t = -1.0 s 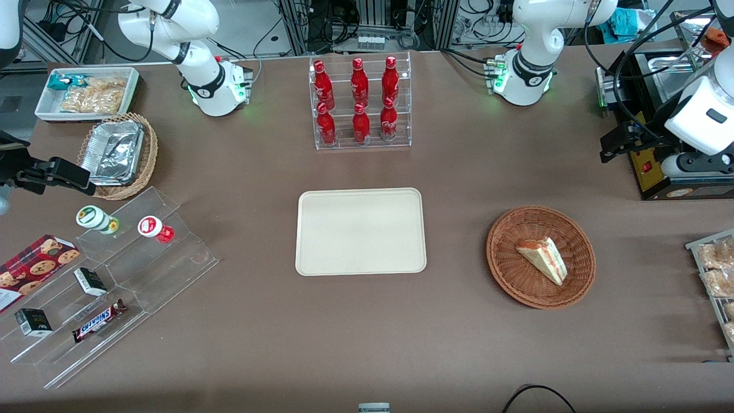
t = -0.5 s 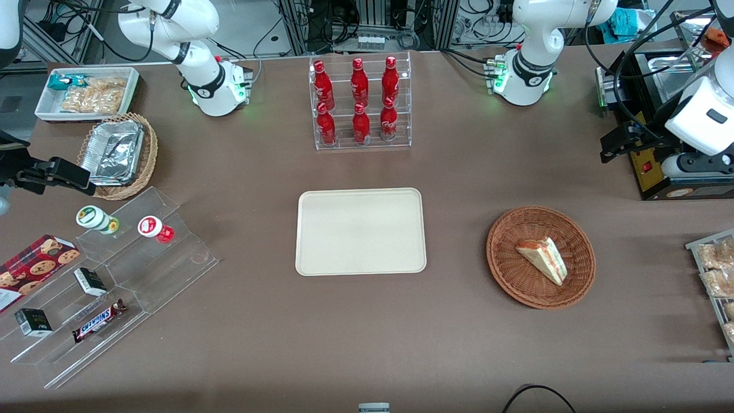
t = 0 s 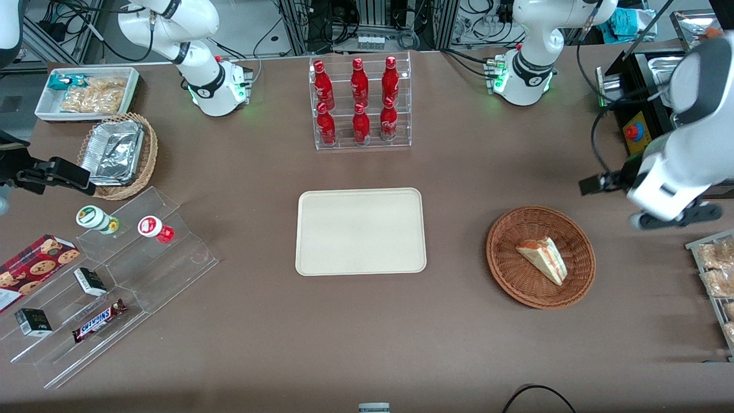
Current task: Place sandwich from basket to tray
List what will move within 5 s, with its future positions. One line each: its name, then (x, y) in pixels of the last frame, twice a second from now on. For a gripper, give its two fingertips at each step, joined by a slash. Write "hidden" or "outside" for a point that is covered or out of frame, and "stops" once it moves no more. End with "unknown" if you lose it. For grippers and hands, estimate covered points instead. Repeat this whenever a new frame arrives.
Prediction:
triangular sandwich: (544, 259) (544, 259) (544, 259) (543, 260) (535, 264) (452, 245) (387, 232) (365, 225) stops
gripper: (584, 192)/(626, 185) (550, 246)/(580, 228) (535, 257)/(558, 235) (534, 259)/(551, 242) (534, 263)/(541, 255) (445, 237)/(451, 233) (376, 218)/(383, 216) (364, 214)/(370, 214) (356, 215)/(375, 215) (386, 211)/(423, 211) (497, 189)/(537, 191)

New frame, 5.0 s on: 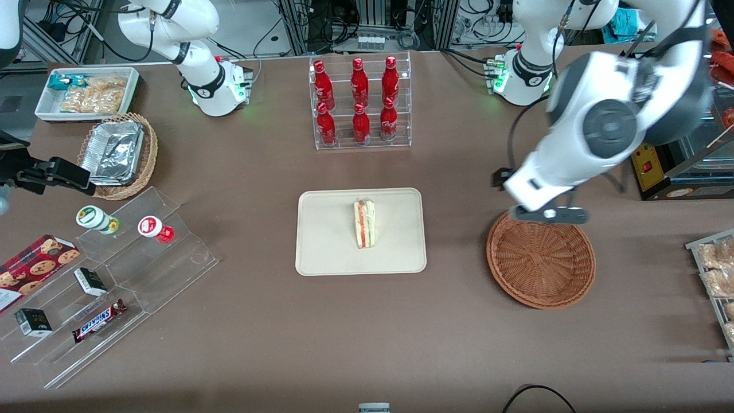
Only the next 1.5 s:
gripper: (501, 188)/(542, 190) (577, 168)/(621, 171) (583, 164)/(629, 168) (584, 166)/(631, 170)

